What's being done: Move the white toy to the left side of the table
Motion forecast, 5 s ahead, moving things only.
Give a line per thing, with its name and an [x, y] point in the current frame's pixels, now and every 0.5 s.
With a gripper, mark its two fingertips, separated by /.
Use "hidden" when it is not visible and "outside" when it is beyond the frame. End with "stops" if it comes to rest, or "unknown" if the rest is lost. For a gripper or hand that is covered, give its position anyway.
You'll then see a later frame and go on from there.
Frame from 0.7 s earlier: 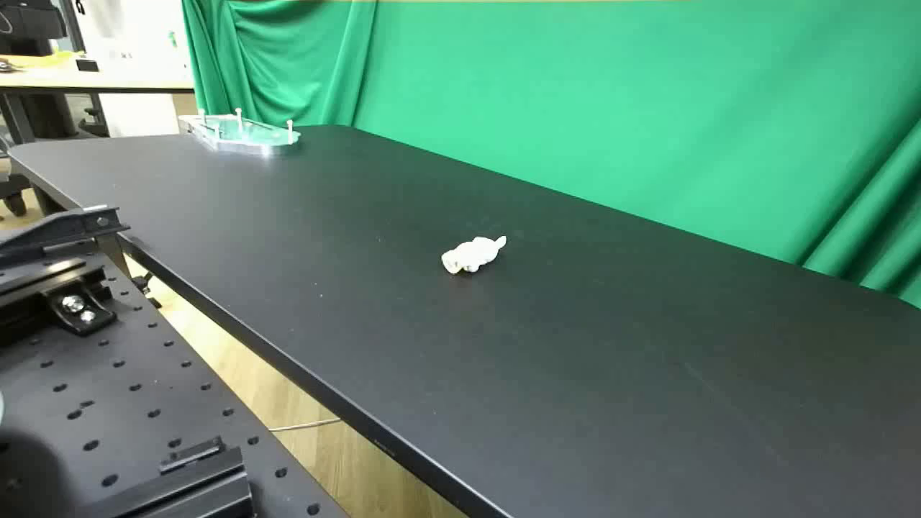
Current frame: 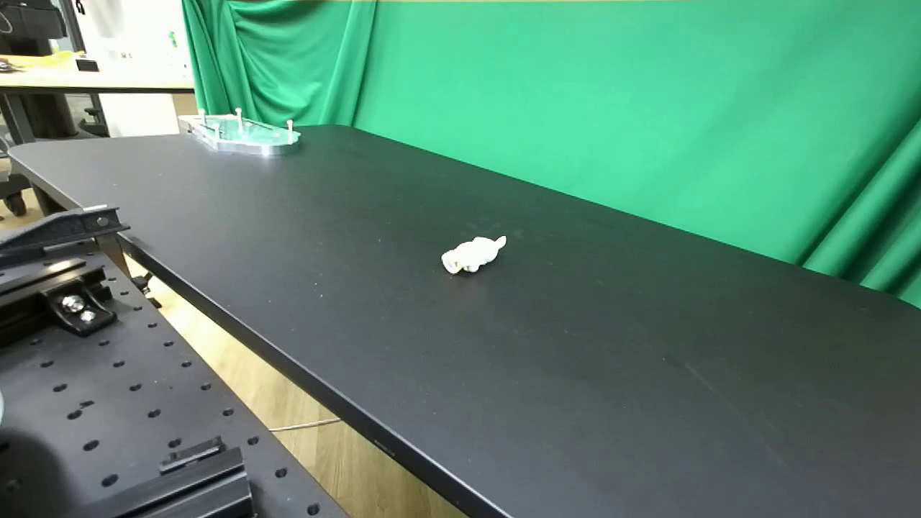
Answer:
black two-finger gripper: outside outside outside outside outside outside outside [482, 180]/[553, 203] [459, 211]/[525, 237] [449, 232]/[510, 259] [451, 233]/[497, 255]

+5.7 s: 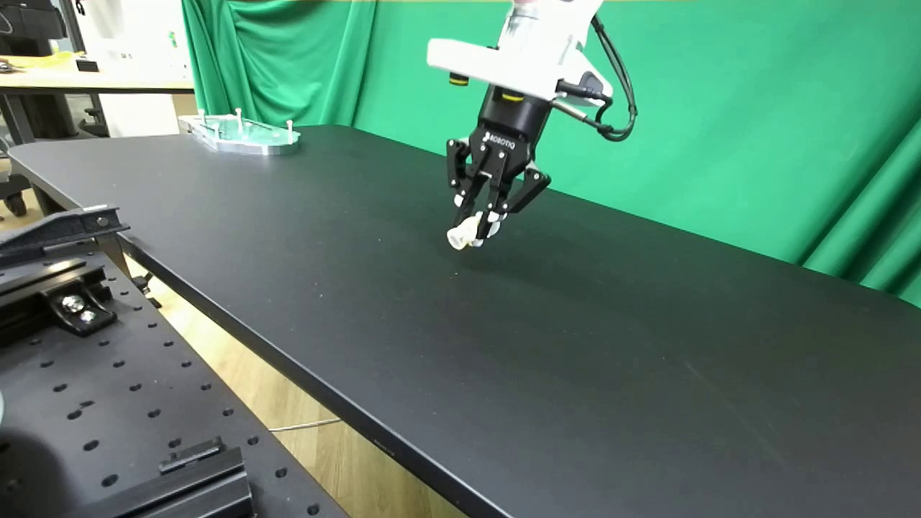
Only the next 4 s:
white toy: [473, 229] [469, 157] [479, 152] [490, 151] [499, 150] [499, 163] [500, 190] [501, 207] [501, 211]
black two-finger gripper: [458, 227]/[478, 240] [452, 155]/[474, 168] [464, 149]/[485, 161] [478, 149]/[498, 159] [489, 148]/[509, 157] [489, 161]/[509, 170] [489, 188]/[509, 196] [485, 199]/[518, 209] [478, 191]/[531, 207]

